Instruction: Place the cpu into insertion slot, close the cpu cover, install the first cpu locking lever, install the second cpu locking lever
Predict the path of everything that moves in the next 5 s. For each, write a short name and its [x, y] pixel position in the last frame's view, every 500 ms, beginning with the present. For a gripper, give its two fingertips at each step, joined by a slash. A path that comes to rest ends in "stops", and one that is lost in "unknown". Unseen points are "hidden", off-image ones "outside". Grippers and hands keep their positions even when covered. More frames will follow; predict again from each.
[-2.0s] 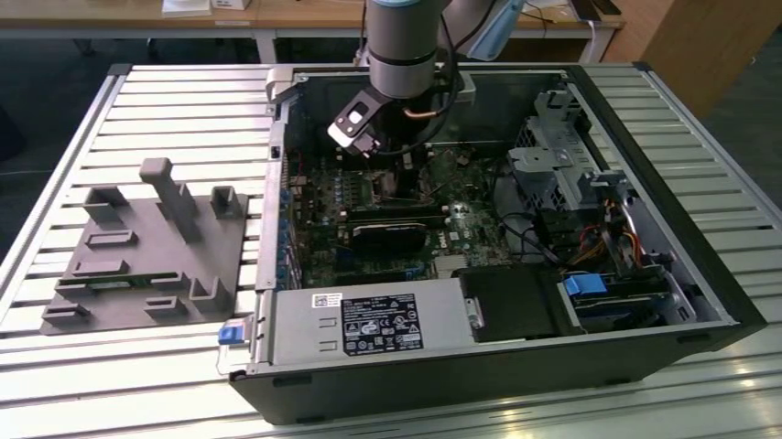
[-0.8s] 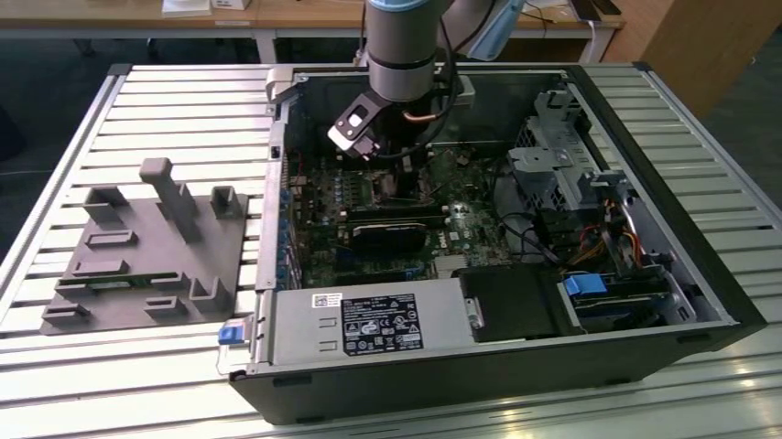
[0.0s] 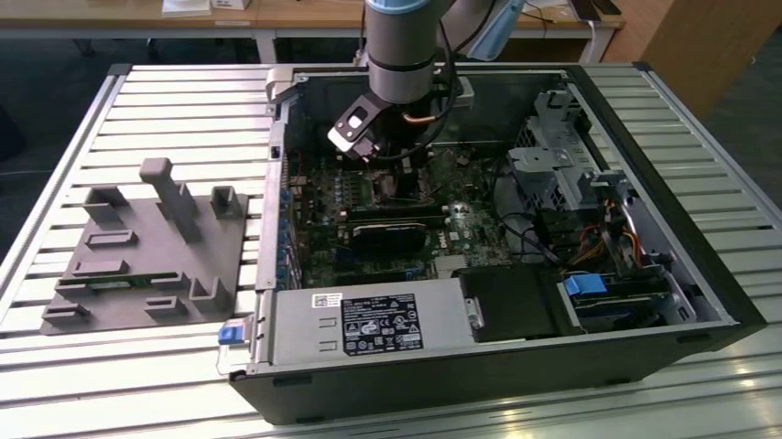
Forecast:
gripper: [400, 205]/[396, 183] [400, 205]/[396, 183] [400, 206]/[396, 181] [401, 204]/[396, 179] [401, 199]/[397, 175] [400, 195]/[397, 179] [399, 189]/[399, 185] stops

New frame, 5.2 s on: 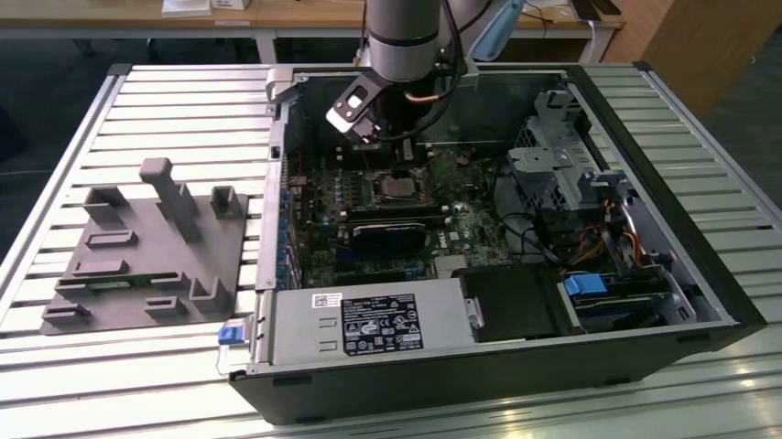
gripper: [399, 183]/[399, 182] [400, 179]/[400, 178] [400, 174]/[400, 174] [401, 170]/[401, 170] [401, 166]/[401, 166] [402, 161]/[402, 161] [401, 161]/[401, 161] [402, 166]/[402, 165] [410, 166]/[410, 165] [418, 165]/[418, 165] [424, 164]/[424, 163]

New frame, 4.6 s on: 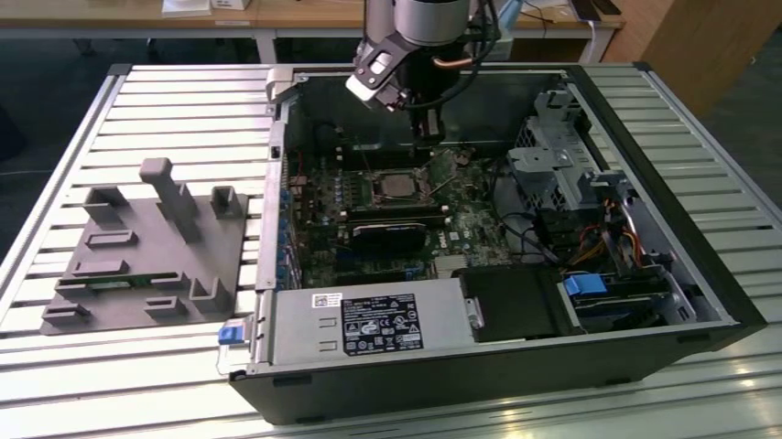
gripper: [419, 165]/[419, 165] [425, 164]/[425, 163] [428, 163]/[428, 163] [432, 162]/[432, 162] [439, 162]/[439, 161] [444, 161]/[444, 161] [449, 161]/[449, 160] [453, 160]/[453, 160] stops

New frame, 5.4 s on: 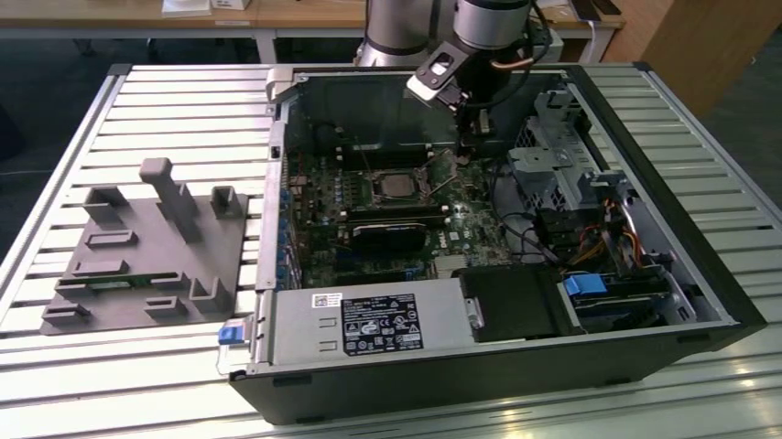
metal CPU socket cover: [440, 172] [440, 172] [440, 172] [438, 171] [435, 169] [430, 168] [426, 167] [422, 166] [419, 166] [416, 167] [412, 168]
gripper: [461, 161]/[461, 161] [463, 162]/[463, 162] [463, 164]/[463, 164] [460, 166]/[460, 166] [451, 167]/[451, 167] [444, 169]/[444, 168] [437, 170]/[437, 169] [432, 171]/[432, 171] [428, 173]/[428, 172] [426, 174]/[426, 174] [421, 177]/[421, 176]

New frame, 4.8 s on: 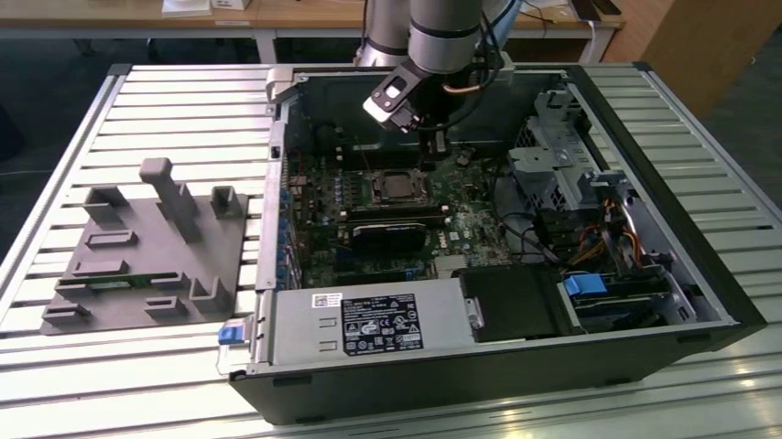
metal CPU socket cover: [414, 167] [409, 169] [406, 170] [404, 172] [402, 174] [400, 177] [398, 179] stops
gripper: [424, 176]/[424, 175] [414, 178]/[414, 177] [410, 180]/[410, 180] [407, 183]/[407, 183] [400, 184]/[400, 184] [394, 184]/[394, 184] stops

